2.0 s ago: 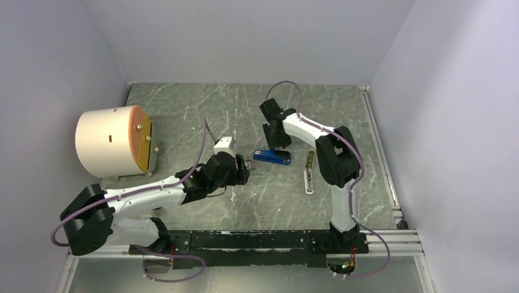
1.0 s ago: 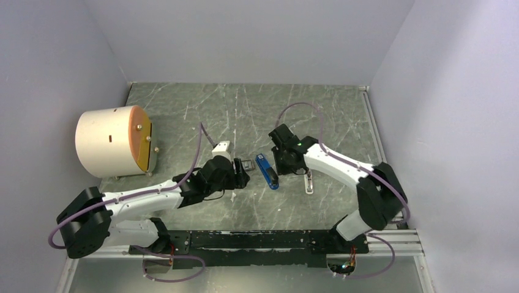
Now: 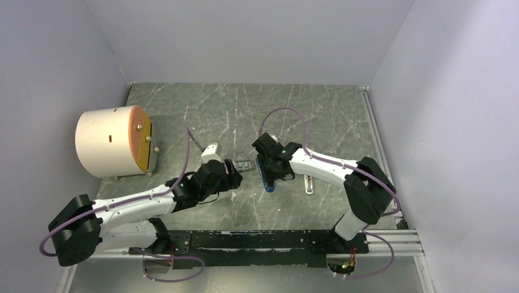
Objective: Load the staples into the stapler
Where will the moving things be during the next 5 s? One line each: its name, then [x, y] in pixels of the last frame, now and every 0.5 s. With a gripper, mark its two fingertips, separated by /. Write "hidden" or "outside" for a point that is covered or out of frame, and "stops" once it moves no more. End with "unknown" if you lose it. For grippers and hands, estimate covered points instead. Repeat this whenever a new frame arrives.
blue stapler: [266, 174] [268, 185] [268, 185] [267, 186] [265, 187] [266, 186] [267, 182] [268, 174] stops
robot's left gripper: [228, 179]/[242, 177] [234, 185]/[251, 183] [235, 185]/[249, 184] [250, 195]/[259, 195] [260, 198]/[265, 198] stops
robot's right gripper: [266, 180]/[272, 178] [266, 190]/[275, 189] [266, 192]/[275, 191] [267, 192]/[273, 192] [267, 193]/[273, 193] [271, 188]/[277, 189] [277, 158]/[283, 159] [274, 140]/[281, 140] [272, 136]/[278, 137] [268, 141]/[277, 141] [263, 151]/[279, 152]

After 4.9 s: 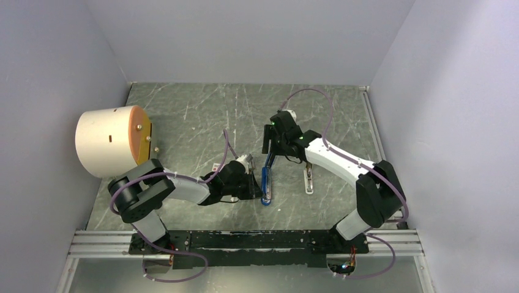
blue stapler: [268, 174] [267, 175] [266, 176] [269, 171] [269, 157] stops
robot's left gripper: [262, 196]/[264, 196] [262, 196]/[264, 196] [260, 196]/[263, 196] [254, 194]/[263, 193] [233, 177]/[247, 175] [212, 165]/[229, 162] [203, 156]/[221, 153] [187, 146]/[207, 143] [180, 148]/[204, 143] stops
robot's right gripper: [263, 149]/[280, 151] [263, 171]/[274, 171] [264, 169]/[270, 170] [269, 169]/[273, 169] [267, 155]/[271, 155] [259, 150]/[270, 149] [252, 151]/[261, 150] [241, 160]/[244, 160] [239, 163]/[244, 162] stops

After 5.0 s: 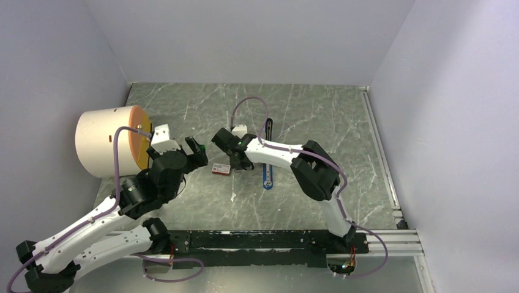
robot's right gripper: [238, 165]/[242, 165] [239, 164]/[242, 164] [244, 181]/[247, 181] [243, 191]/[248, 190] [241, 190]/[245, 189] [241, 190]/[246, 188] [241, 189]/[245, 189] [241, 189]/[245, 188] [242, 188]/[244, 188] [250, 170]/[253, 170] [279, 156]/[282, 156]

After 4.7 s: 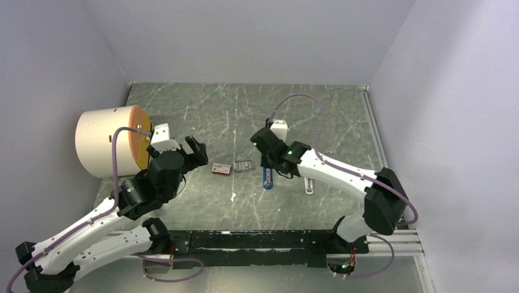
robot's left gripper: [179, 149]/[204, 143] [192, 141]/[217, 141] [199, 141]/[224, 142] stops
robot's right gripper: [265, 160]/[268, 160] [280, 155]/[282, 156] [272, 160]/[274, 161] [267, 165]/[269, 165] stops

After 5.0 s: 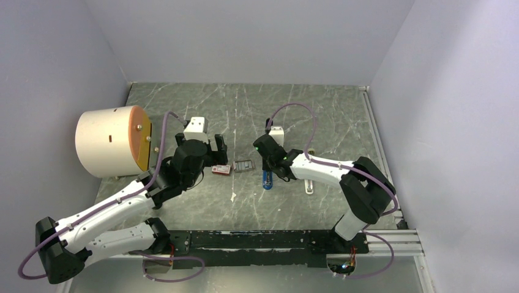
robot's left gripper: [201, 144]/[226, 145] [201, 144]/[226, 145] [201, 144]/[226, 145] [201, 144]/[226, 145] [202, 145]/[226, 145] [213, 160]/[235, 159] [218, 167]/[238, 165] [216, 167]/[234, 164] stops
robot's right gripper: [267, 163]/[269, 163] [267, 163]/[269, 163] [266, 163]/[270, 163] [264, 161]/[270, 161] [263, 146]/[276, 147] [262, 125]/[278, 126] [264, 124]/[278, 124] [251, 133]/[258, 132] [243, 164]/[249, 162] stops

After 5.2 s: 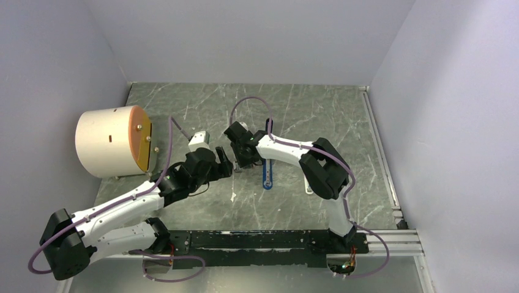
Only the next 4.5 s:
robot's left gripper: [213, 168]/[232, 164] [213, 167]/[231, 164] [207, 166]/[226, 162] [203, 165]/[223, 160] stops
robot's right gripper: [242, 165]/[248, 162] [243, 163]/[246, 162] [243, 165]/[247, 164] [247, 187]/[250, 186] [247, 189]/[253, 187] [246, 188]/[250, 186] [246, 188]/[250, 186] [246, 189]/[251, 187] [247, 189]/[249, 188] [258, 169]/[260, 168]

